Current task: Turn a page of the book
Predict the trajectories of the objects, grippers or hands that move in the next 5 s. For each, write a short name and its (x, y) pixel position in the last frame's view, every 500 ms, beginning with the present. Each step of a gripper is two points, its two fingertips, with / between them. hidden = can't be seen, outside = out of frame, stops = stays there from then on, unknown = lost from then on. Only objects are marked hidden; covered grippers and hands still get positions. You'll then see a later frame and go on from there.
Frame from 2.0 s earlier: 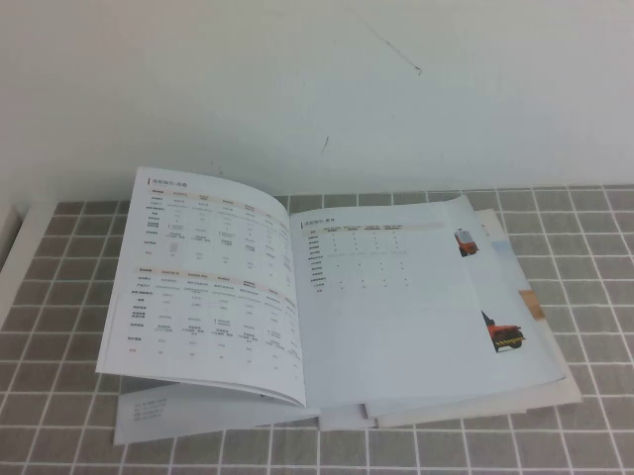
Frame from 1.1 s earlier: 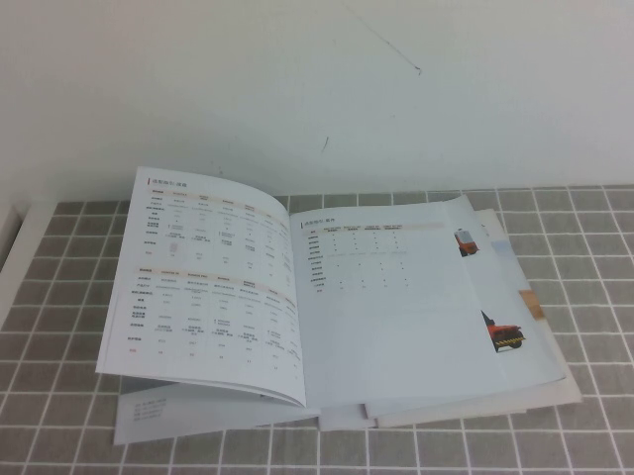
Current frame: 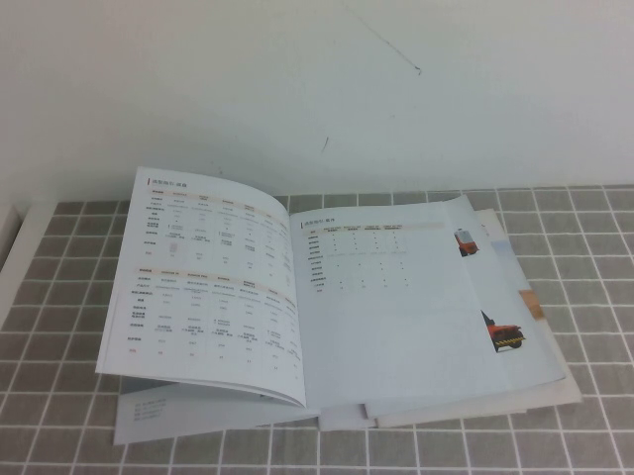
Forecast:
robot's left gripper: outside outside outside (47, 227)/(47, 227) (176, 279)/(176, 279) (201, 321)/(201, 321) (206, 357)/(206, 357) stops
robot's right gripper: outside outside outside outside outside (495, 304)/(518, 292) (472, 311)/(495, 303) (470, 325)/(493, 320) (456, 328)/(480, 324) (455, 328)/(477, 323) (465, 329)/(488, 323)

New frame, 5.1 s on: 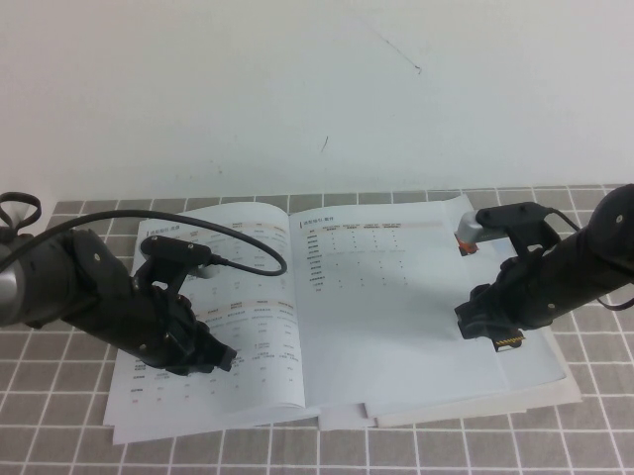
open white booklet: (302, 311) (302, 311) (302, 311) (294, 309) (282, 305) (282, 304) (282, 304) (282, 307) stops
brochure with orange vehicles: (443, 309) (443, 309) (443, 309) (436, 308) (428, 307) stops
robot's left gripper: (206, 356)/(206, 356) (205, 356)/(205, 356) (205, 355)/(205, 355) (205, 355)/(205, 355) (205, 355)/(205, 355) (207, 361)/(207, 361) (214, 342)/(214, 342) (255, 262)/(255, 262) (254, 300)/(254, 300) stops
robot's right gripper: (465, 329)/(488, 323) (464, 330)/(487, 324) (458, 309)/(480, 303) (463, 337)/(486, 332) (436, 329)/(458, 326) (436, 320)/(458, 315) (446, 319)/(468, 314) (446, 320)/(469, 314) (447, 313)/(470, 308) (439, 318)/(462, 315) (429, 311)/(452, 307)

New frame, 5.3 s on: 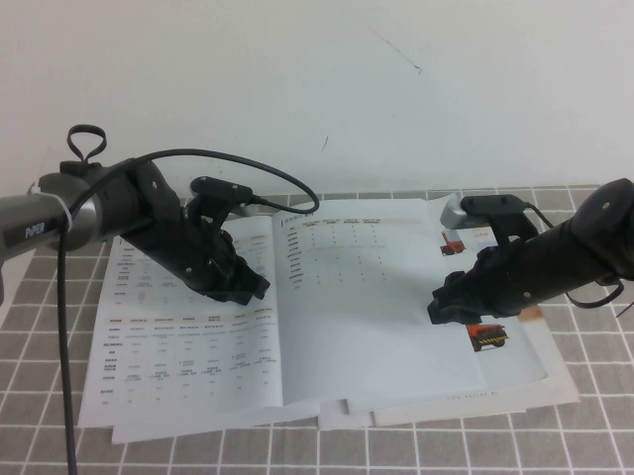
robot's right gripper: (432, 315)/(455, 311) (431, 318)/(454, 313) (421, 314)/(443, 310) (383, 313)/(404, 310) (376, 322)/(396, 316) (388, 317)/(408, 312) (433, 297)/(456, 293) (430, 311)/(453, 309) (412, 313)/(435, 309) (389, 299)/(411, 298) (397, 297)/(418, 295)

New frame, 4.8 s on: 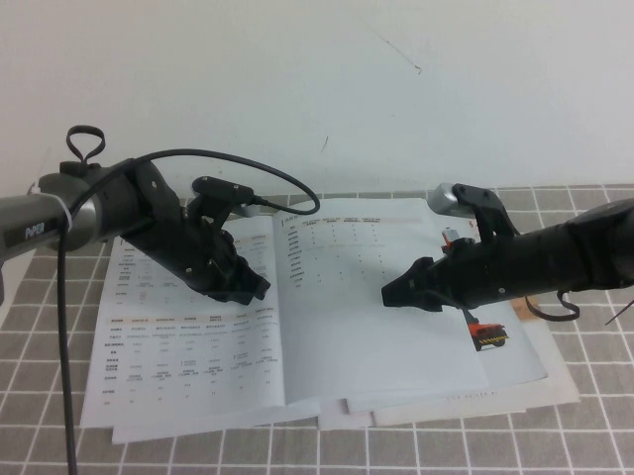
robot's left gripper: (258, 300)/(258, 300) (258, 300)/(258, 300) (258, 301)/(258, 301) (258, 301)/(258, 301) (258, 301)/(258, 301) (258, 301)/(258, 301) (258, 301)/(258, 301) (258, 301)/(258, 301) (259, 299)/(259, 299) (252, 287)/(252, 287) (266, 227)/(266, 227)
robot's right gripper: (383, 297)/(404, 296) (426, 302)/(449, 296) (430, 303)/(454, 297) (429, 311)/(452, 306) (427, 311)/(450, 306) (422, 310)/(446, 306) (402, 309)/(424, 306) (397, 309)/(419, 306) stops

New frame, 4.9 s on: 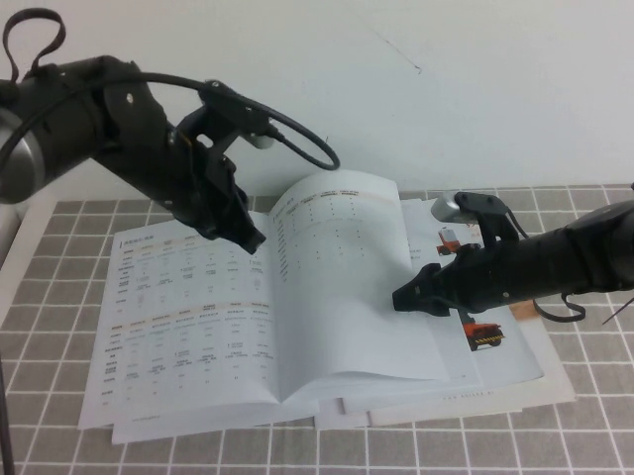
open white booklet: (275, 301) (275, 301) (275, 301) (275, 301) (275, 301) (275, 301) (274, 300) (273, 300) (270, 299) (265, 294) (263, 292)
brochure with orange vehicles: (424, 307) (424, 307) (424, 307) (424, 307) (424, 307) (423, 307) (422, 308) (422, 308) (420, 308) (412, 306) (408, 304)
robot's left gripper: (252, 229)/(252, 229) (310, 308)/(310, 308) (367, 382)/(367, 382) (359, 401)/(359, 401) (340, 396)/(340, 396) (371, 368)/(371, 368) (352, 368)/(355, 378) (360, 361)/(360, 363) (358, 358)/(371, 414) (350, 367)/(352, 408) (354, 335)/(360, 377)
robot's right gripper: (394, 311)/(416, 309) (393, 310)/(415, 308) (393, 310)/(415, 308) (393, 310)/(415, 308) (393, 310)/(415, 308) (393, 309)/(415, 308) (391, 310)/(413, 308) (391, 311)/(413, 309) (390, 312)/(411, 310) (385, 317)/(406, 315) (380, 320)/(401, 319)

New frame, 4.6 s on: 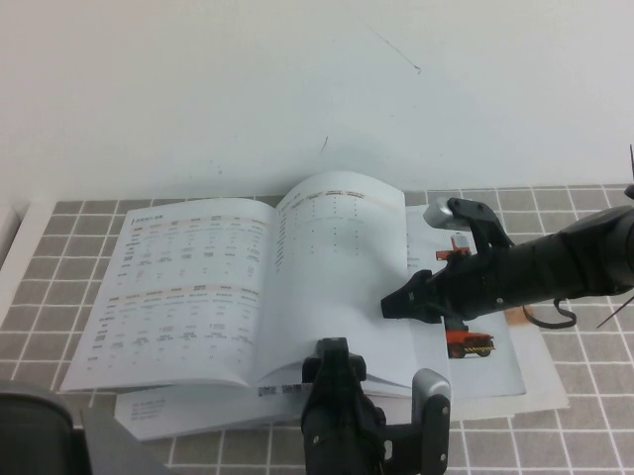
open white booklet: (265, 293) (262, 291) (260, 291) (257, 290) (254, 288) (247, 282) (246, 287) (262, 295) stops
robot's left gripper: (348, 353)/(351, 392) (359, 337)/(365, 380) (355, 337)/(362, 382) (333, 331)/(335, 375) (335, 349)/(335, 372) (332, 352)/(332, 353) (343, 307)/(344, 308) (356, 285)/(356, 286) (357, 287)/(357, 288) (287, 251)/(322, 278) (134, 234)/(177, 261)
robot's right gripper: (383, 319)/(404, 318) (380, 320)/(400, 319) (378, 319)/(398, 319) (377, 319)/(397, 319) (374, 320)/(394, 320) (382, 310)/(402, 306) (434, 278)/(449, 273) (433, 274)/(434, 274) (382, 341)/(383, 341) (381, 342)/(382, 342) (380, 347)/(380, 347)

